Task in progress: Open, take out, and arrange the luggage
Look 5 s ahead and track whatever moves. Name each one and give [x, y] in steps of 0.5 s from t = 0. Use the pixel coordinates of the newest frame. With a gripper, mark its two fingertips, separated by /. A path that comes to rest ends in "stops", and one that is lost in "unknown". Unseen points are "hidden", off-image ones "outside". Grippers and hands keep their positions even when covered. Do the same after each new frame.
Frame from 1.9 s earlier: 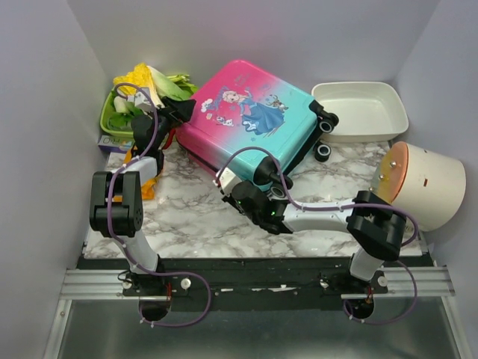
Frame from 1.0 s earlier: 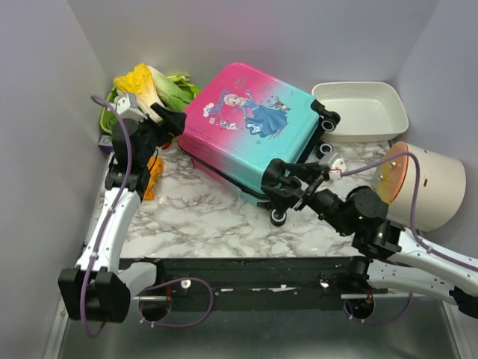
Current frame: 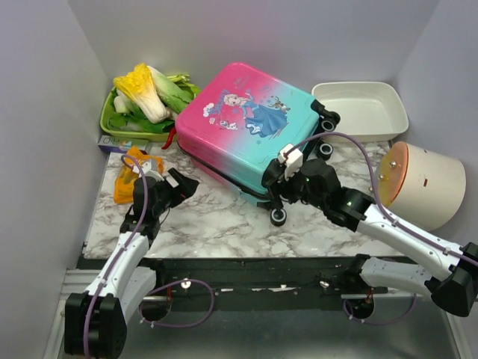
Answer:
pink and teal suitcase: [252, 134] [252, 134] [254, 136] [255, 139] [257, 140] [265, 136] [271, 131] [271, 131] [269, 131] [258, 135] [244, 131]
robot's left gripper: [181, 190]/[197, 181] [181, 191]/[198, 182] [182, 192]/[199, 183] [195, 183]/[212, 175] [185, 181]/[205, 172] [190, 164]/[210, 156] [196, 149]/[216, 143] [176, 143]/[200, 137] [176, 175]/[197, 167] [173, 173]/[192, 163] [159, 175]/[179, 163]
robot's right gripper: [267, 191]/[287, 174] [267, 191]/[288, 174] [271, 191]/[284, 179] [258, 206]/[267, 195] [229, 213]/[239, 203] [241, 187]/[267, 174] [313, 146]/[341, 149] [324, 147]/[351, 140] [326, 155]/[343, 147] [306, 169]/[319, 165] [283, 177]/[296, 172]

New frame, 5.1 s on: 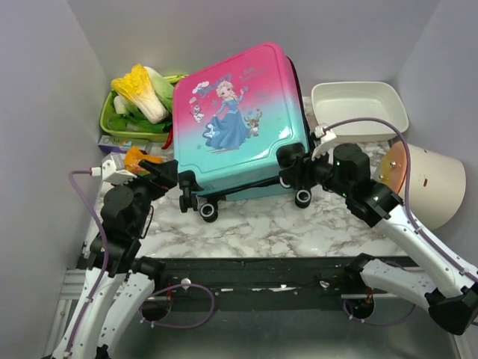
pink and teal suitcase: [241, 130] [230, 124] [215, 125] [226, 132] [238, 134] [249, 147] [249, 147] [249, 146] [249, 146] [246, 141] [230, 123]
robot's left gripper: [156, 172]/[176, 161] [153, 171]/[172, 161] [141, 190]/[158, 171] [143, 185]/[160, 166] [147, 182]/[165, 166] [152, 180]/[172, 167] [236, 170]/[261, 175] [284, 205]/[312, 214] [295, 204]/[323, 208] [292, 200]/[312, 202] [225, 163]/[245, 159]
robot's right gripper: [280, 172]/[292, 166] [249, 169]/[258, 159] [196, 181]/[203, 166] [228, 191]/[235, 152] [291, 155]/[320, 146] [263, 146]/[285, 135] [307, 141]/[333, 144] [329, 148]/[354, 156] [333, 152]/[358, 160] [334, 151]/[358, 160] [316, 152]/[340, 157]

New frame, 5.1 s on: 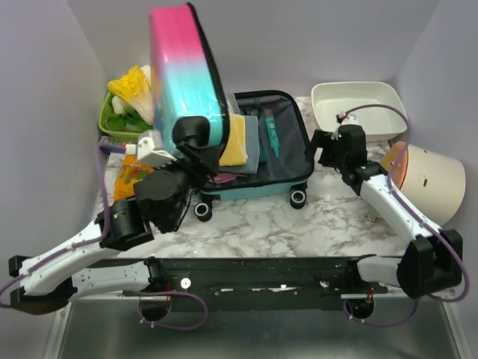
pink and teal suitcase: [227, 120] [216, 123] [216, 136] [205, 136] [181, 133] [167, 135] [165, 136] stops
yellow towel: [227, 138] [225, 139] [235, 152] [233, 151] [222, 145] [218, 146] stops
grey-blue folded cloth: [229, 145] [227, 146] [237, 159] [236, 158] [224, 152] [220, 153] stops
robot's left gripper: [200, 155]/[219, 147] [153, 164]/[168, 154] [155, 165]/[169, 158] [126, 174]/[138, 160] [94, 192]/[102, 172] [75, 179]/[79, 157] [151, 134]/[179, 120] [222, 156]/[250, 154] [188, 169]/[210, 159] [198, 173]/[214, 165] [210, 167]/[210, 167]
robot's right gripper: [307, 151]/[330, 154] [308, 160]/[308, 160] [319, 188]/[319, 188] [316, 178]/[316, 178] [296, 175]/[296, 175] [291, 177]/[297, 176] [278, 180]/[300, 176] [292, 160]/[315, 158] [270, 174]/[287, 168] [250, 157]/[266, 152] [239, 154]/[254, 151]

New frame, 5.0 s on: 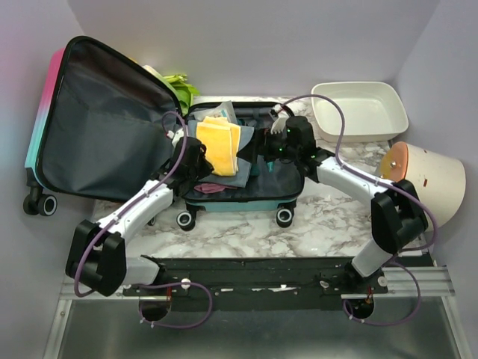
yellow towel: [217, 147] [216, 147] [215, 147] [214, 147] [213, 149] [212, 150] [216, 151] [220, 150] [255, 129] [304, 105] [343, 94]
robot's left gripper: [210, 165]/[210, 165] [209, 158]/[209, 158] [208, 161]/[208, 161] [207, 164]/[207, 164] [208, 165]/[208, 165] [208, 160]/[208, 160] [206, 170]/[206, 170] [209, 166]/[209, 166] [245, 138]/[246, 137] [262, 121]/[281, 114] [230, 129]/[250, 123]
robot's right gripper: [237, 154]/[253, 151] [224, 152]/[239, 157] [216, 158]/[232, 165] [215, 158]/[222, 160] [217, 155]/[228, 157] [215, 163]/[227, 166] [217, 172]/[218, 172] [226, 158]/[226, 158] [258, 131]/[259, 131] [313, 80]/[313, 80] [355, 73]/[356, 73]

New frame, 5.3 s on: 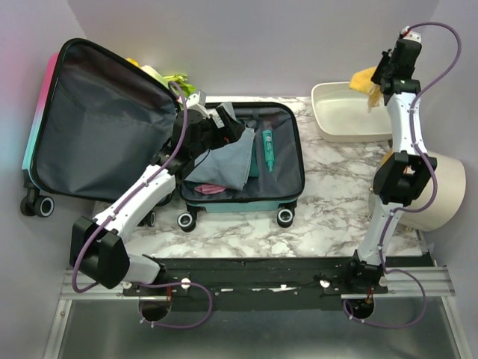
yellow towel: [369, 87] [351, 112] [342, 119] [342, 119] [343, 119] [343, 120] [343, 121] [343, 121] stops
robot's left gripper: [222, 133]/[242, 126] [217, 133]/[238, 126] [210, 136]/[230, 128] [210, 133]/[231, 125] [210, 131]/[230, 123] [204, 128]/[225, 120] [196, 127]/[218, 117] [195, 128]/[217, 119] [194, 127]/[215, 118] [192, 128]/[214, 119] [188, 130]/[210, 120]
robot's right gripper: [376, 74]/[377, 74] [357, 102]/[358, 102] [335, 124]/[341, 127] [341, 106]/[363, 113] [326, 108]/[344, 117] [330, 109]/[346, 121] [338, 110]/[354, 122] [342, 120]/[364, 122] [346, 132]/[367, 124] [335, 123]/[356, 117] [319, 106]/[339, 105]

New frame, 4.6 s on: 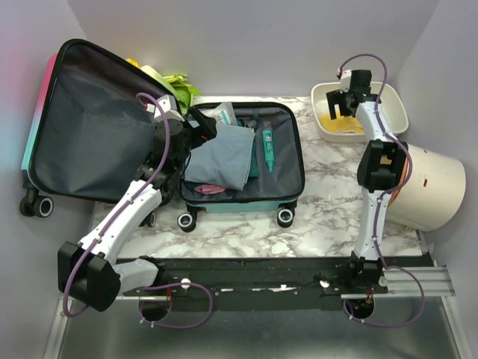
grey-blue folded cloth: [220, 156] [220, 156] [220, 156] [218, 155] [216, 154] [218, 155] [223, 155] [224, 156] [225, 155] [223, 151] [211, 144]
robot's left gripper: [191, 129]/[213, 119] [187, 133]/[209, 124] [180, 159]/[201, 148] [175, 166]/[197, 155] [174, 165]/[196, 155] [175, 164]/[197, 154] [189, 150]/[211, 143] [189, 154]/[211, 148] [207, 151]/[207, 151] [207, 144]/[207, 144] [191, 136]/[191, 136]
robot's right gripper: [333, 116]/[355, 110] [315, 103]/[333, 103] [242, 134]/[259, 133] [232, 157]/[252, 160] [225, 157]/[240, 159] [238, 158]/[238, 158] [248, 157]/[248, 157] [247, 158]/[247, 158] [247, 158]/[248, 158] [246, 148]/[266, 149] [229, 154]/[247, 155]

